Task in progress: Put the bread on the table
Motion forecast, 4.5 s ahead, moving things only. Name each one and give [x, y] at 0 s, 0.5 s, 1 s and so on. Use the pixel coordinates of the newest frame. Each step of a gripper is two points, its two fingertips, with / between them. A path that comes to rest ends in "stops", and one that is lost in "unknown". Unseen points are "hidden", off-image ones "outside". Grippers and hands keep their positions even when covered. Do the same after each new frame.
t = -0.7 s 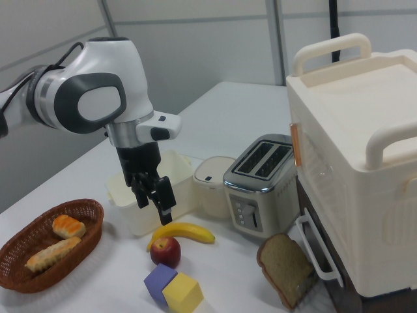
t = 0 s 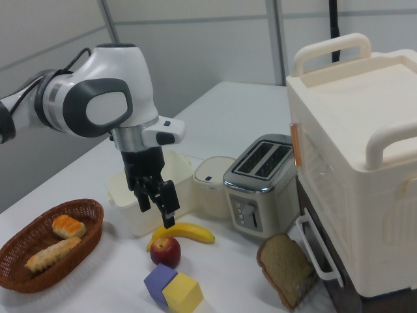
long bread roll: [53, 254] [53, 254] [53, 254] [53, 254] [53, 254] [53, 251] [52, 248] [75, 243] [102, 238] [127, 280]
gripper: [169, 225]/[148, 211] [147, 215]/[119, 207] [82, 208]/[53, 207] [38, 221]/[18, 215] [41, 243]/[23, 240] [57, 256]/[40, 254] [56, 254]/[50, 254] [55, 219]/[52, 218] [100, 214]/[93, 210] [120, 218]/[100, 209]

